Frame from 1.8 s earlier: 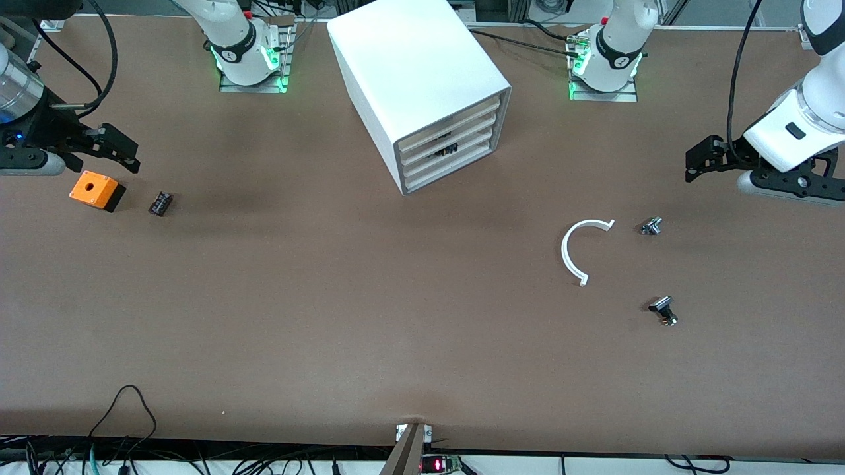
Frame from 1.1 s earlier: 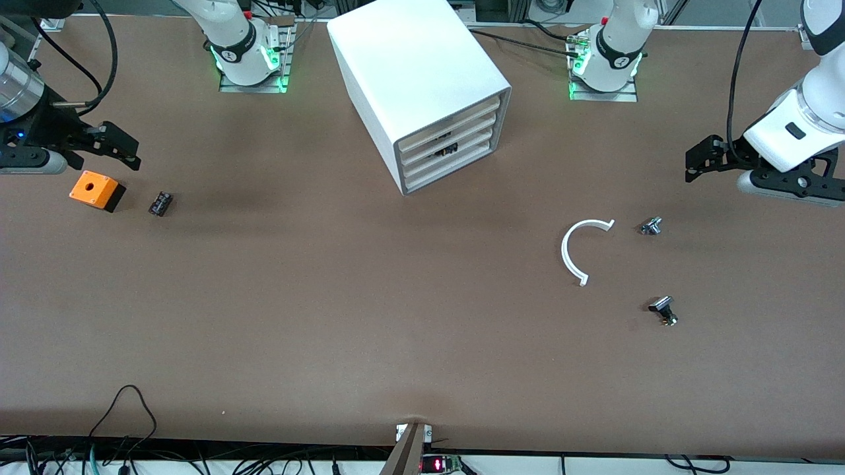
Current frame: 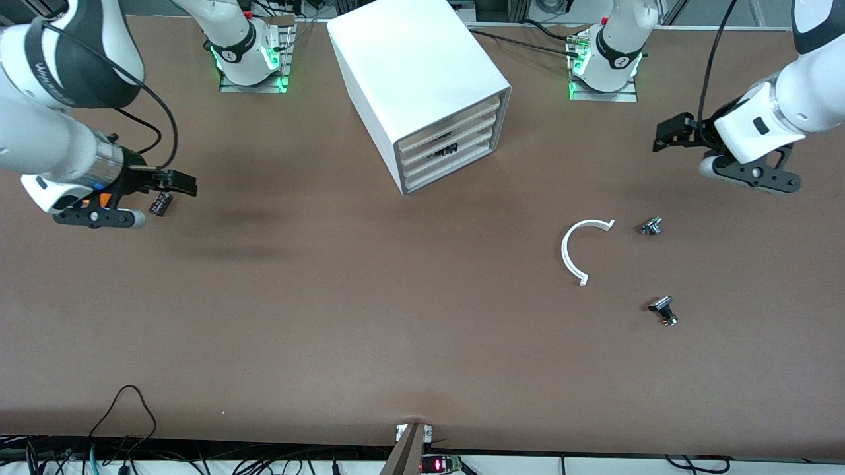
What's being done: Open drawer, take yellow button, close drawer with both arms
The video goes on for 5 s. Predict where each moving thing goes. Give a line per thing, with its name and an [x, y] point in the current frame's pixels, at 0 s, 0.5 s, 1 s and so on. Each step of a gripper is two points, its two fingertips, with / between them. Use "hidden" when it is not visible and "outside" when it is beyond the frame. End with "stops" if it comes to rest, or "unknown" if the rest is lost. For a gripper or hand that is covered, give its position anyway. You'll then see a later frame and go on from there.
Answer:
white top drawer: [422, 77] [422, 77] [422, 77] [422, 77] [422, 77] [422, 77] [422, 77] [422, 77] [424, 80] [443, 111] [458, 137]
robot's left gripper: [656, 149]/[702, 161] [602, 116]/[635, 133] [550, 124]/[572, 147] [498, 139]/[511, 161] [470, 122]/[481, 143] [468, 118]/[475, 135] [470, 111]/[474, 122] [470, 111]/[471, 116] [470, 112]/[472, 116] [492, 142]/[493, 146] [509, 167]/[510, 171]
robot's right gripper: [147, 189]/[191, 191] [190, 189]/[232, 197] [213, 198]/[253, 209] [222, 202]/[262, 214] [229, 202]/[268, 217] [248, 203]/[286, 221] [263, 203]/[299, 224] [276, 206]/[311, 232] [304, 208]/[336, 237] [327, 206]/[356, 239] [380, 194]/[404, 229]

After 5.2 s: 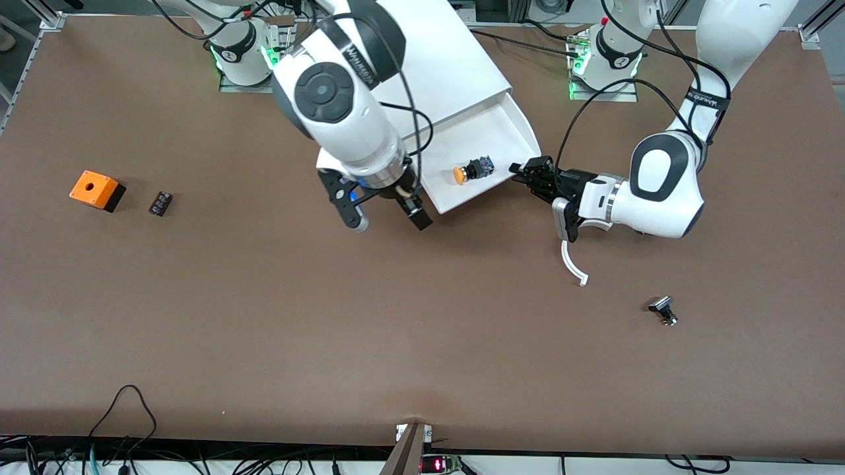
white top drawer: [461, 141] [461, 141] [461, 141] [461, 141] [461, 141] [461, 141] [461, 141] [460, 141] [460, 140] [455, 133] [447, 119]
yellow button with black body: [474, 170] [474, 170] [474, 170] [472, 172] [452, 187] [387, 207] [294, 233] [220, 256] [197, 269] stops
robot's left gripper: [510, 168]/[511, 175] [542, 158]/[553, 181] [572, 167]/[592, 190] [609, 183]/[639, 206] [642, 191]/[678, 214] [624, 206]/[665, 213] [566, 220]/[607, 215] [519, 216]/[557, 203] [496, 203]/[533, 191] [480, 189]/[516, 176] [472, 171]/[509, 159]
robot's right gripper: [401, 186]/[423, 221] [450, 159]/[469, 194] [468, 150]/[484, 184] [474, 162]/[482, 178] [462, 176]/[470, 191] [391, 193]/[404, 207] [284, 224]/[302, 230] [206, 249]/[225, 250] [185, 265]/[203, 264] [184, 265]/[201, 264] [188, 259]/[203, 258]

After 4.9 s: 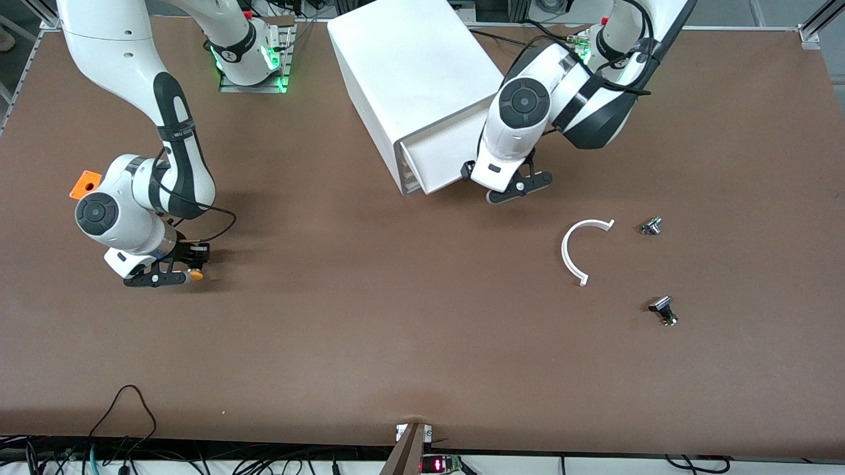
white top drawer: [449, 123] [439, 105] [429, 87] [422, 77] stops
robot's left gripper: [474, 176]/[510, 163] [464, 159]/[501, 147] [453, 146]/[490, 135] [449, 139]/[485, 128] [447, 136]/[482, 124] [458, 147]/[495, 134] [512, 189]/[553, 180] [604, 204]/[653, 208] [690, 190]/[745, 201] [691, 178]/[745, 187] [687, 175]/[741, 184]
robot's right gripper: [187, 260]/[203, 259] [183, 259]/[207, 258] [172, 267]/[209, 265] [162, 264]/[200, 261] [136, 246]/[177, 243] [119, 217]/[163, 216] [96, 190]/[143, 191] [78, 176]/[129, 175] [67, 177]/[121, 177] stops

